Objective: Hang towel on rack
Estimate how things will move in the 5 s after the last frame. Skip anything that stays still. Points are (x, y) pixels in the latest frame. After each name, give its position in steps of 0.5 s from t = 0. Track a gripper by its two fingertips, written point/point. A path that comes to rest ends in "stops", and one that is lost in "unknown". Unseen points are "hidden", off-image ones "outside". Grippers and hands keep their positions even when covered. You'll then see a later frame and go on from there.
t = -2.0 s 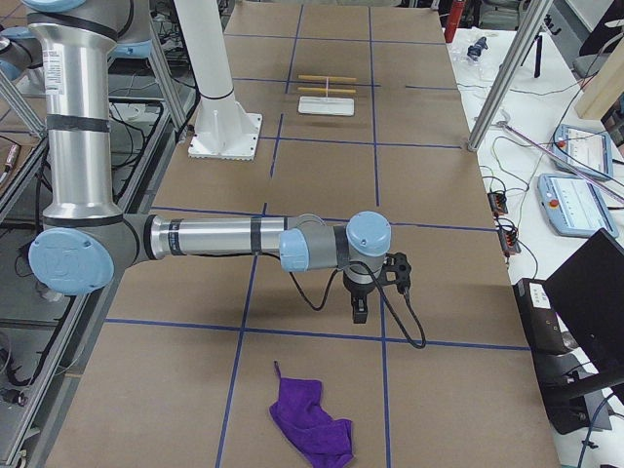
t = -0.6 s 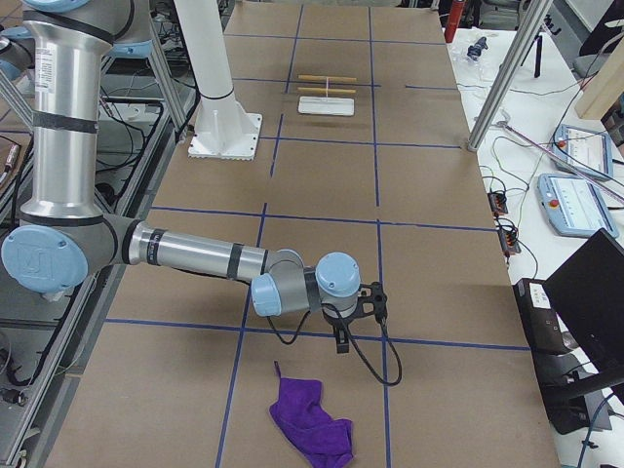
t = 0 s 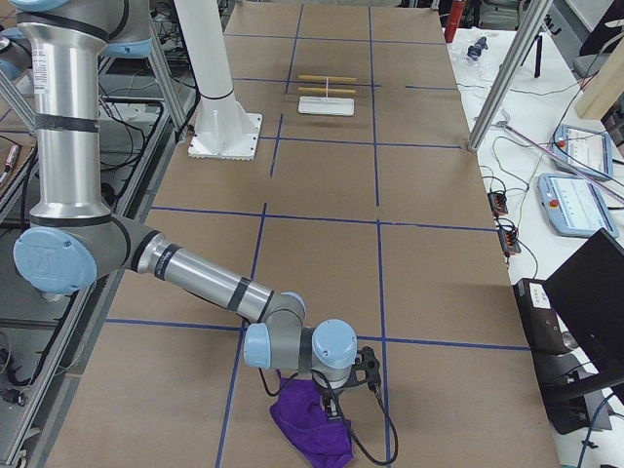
purple towel: (311, 421) (311, 421) (311, 421) (311, 421) (312, 421) (329, 382) (357, 268) (352, 176) (348, 95) (350, 88) (352, 81)
robot's left gripper: outside outside outside outside outside outside outside (366, 4)/(365, 5) (366, 27)/(372, 26) (361, 43)/(368, 41) (352, 58)/(364, 55)
robot's right gripper: (325, 378)/(330, 411) (311, 411)/(314, 439) (300, 425)/(302, 446) (298, 431)/(299, 441) (313, 424)/(313, 424) (342, 359)/(342, 360) (364, 217)/(364, 217) (364, 90)/(364, 90) (348, 56)/(348, 56) (348, 45)/(348, 45) (352, 36)/(352, 36)

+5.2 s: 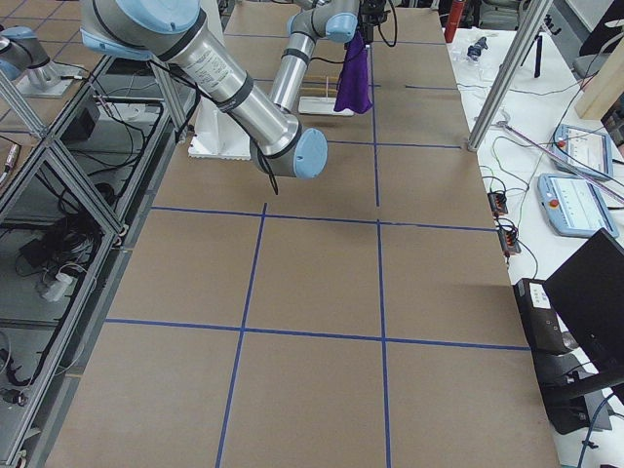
purple towel: (353, 77) (352, 76) (352, 76) (353, 76) (352, 76) (349, 77) (346, 79) (340, 84) (335, 89) stops
robot's left gripper: (351, 62)/(363, 58) (349, 64)/(361, 60) (349, 63)/(361, 60) (351, 61)/(360, 59) (355, 61)/(355, 60) (357, 59)/(357, 59) (353, 58)/(353, 58) (333, 57)/(333, 57) (331, 62)/(332, 61) (332, 65)/(334, 64) (336, 62)/(341, 61)
robot's right gripper: (352, 34)/(352, 34) (350, 33)/(350, 34) (351, 34)/(351, 35) (352, 36)/(352, 36) (352, 36)/(352, 36) (352, 35)/(351, 40) (346, 35)/(344, 59) (345, 45)/(343, 70) (350, 55)/(346, 80) (352, 63)/(348, 88) (364, 84)/(358, 108)

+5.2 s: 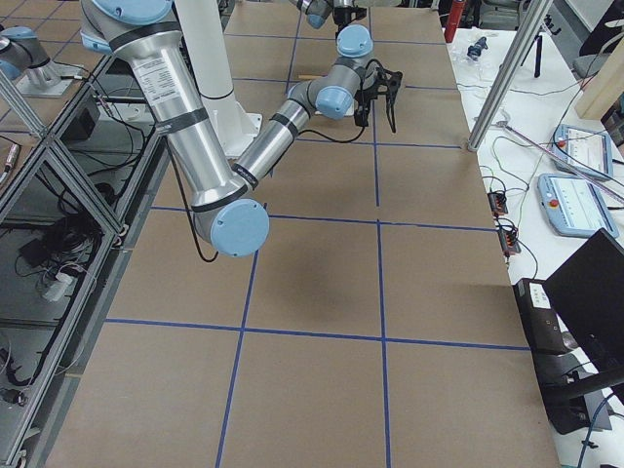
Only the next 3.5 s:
robot's left gripper: (341, 56)/(344, 54) (354, 36)/(354, 36) (372, 6)/(370, 11) outside outside outside outside outside/(342, 3)
robot's right gripper: (373, 101)/(364, 126) (379, 158)/(374, 184) (375, 222)/(377, 250) (363, 269)/(371, 299) (345, 284)/(350, 317) (332, 291)/(335, 325) (331, 286)/(335, 319) (331, 284)/(336, 317)

